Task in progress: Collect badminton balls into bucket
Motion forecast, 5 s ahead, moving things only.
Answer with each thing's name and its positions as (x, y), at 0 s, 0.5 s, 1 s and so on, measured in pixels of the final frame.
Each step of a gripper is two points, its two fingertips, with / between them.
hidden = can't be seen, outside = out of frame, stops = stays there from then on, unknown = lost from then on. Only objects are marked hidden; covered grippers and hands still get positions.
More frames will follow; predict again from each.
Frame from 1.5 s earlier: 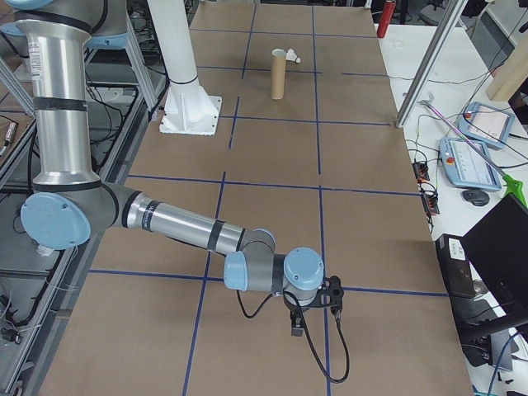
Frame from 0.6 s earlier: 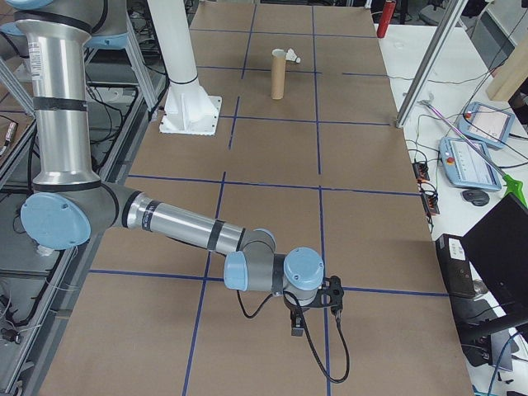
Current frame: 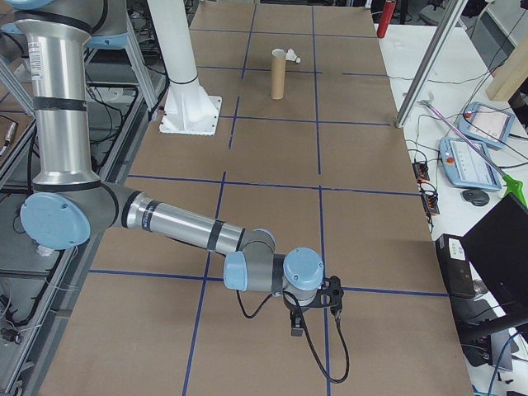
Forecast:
white shuttlecock: (292, 56) (292, 56) (292, 56) (292, 56) (292, 56) (292, 56) (292, 56) (291, 54) (289, 50) (287, 45) (286, 38)
left gripper (far arm): outside outside outside (295, 36)/(303, 33) (290, 45)/(298, 41) (286, 51)/(293, 48) (287, 51)/(292, 49) (288, 49)/(290, 48) (287, 45)/(289, 44) (286, 40)/(288, 40) (285, 33)/(287, 32)

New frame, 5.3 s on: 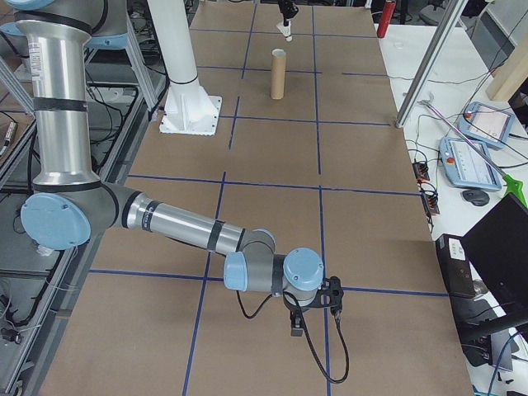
white shuttlecock: (285, 31) (283, 36) (280, 41) (279, 46) (279, 54) hidden hidden hidden hidden hidden hidden
left gripper (far arm): (285, 26)/(286, 25) (284, 31)/(285, 30) (282, 37)/(283, 36) (281, 43)/(281, 41) (282, 47)/(283, 45) (292, 40)/(293, 38) (298, 35)/(299, 34) outside outside outside outside

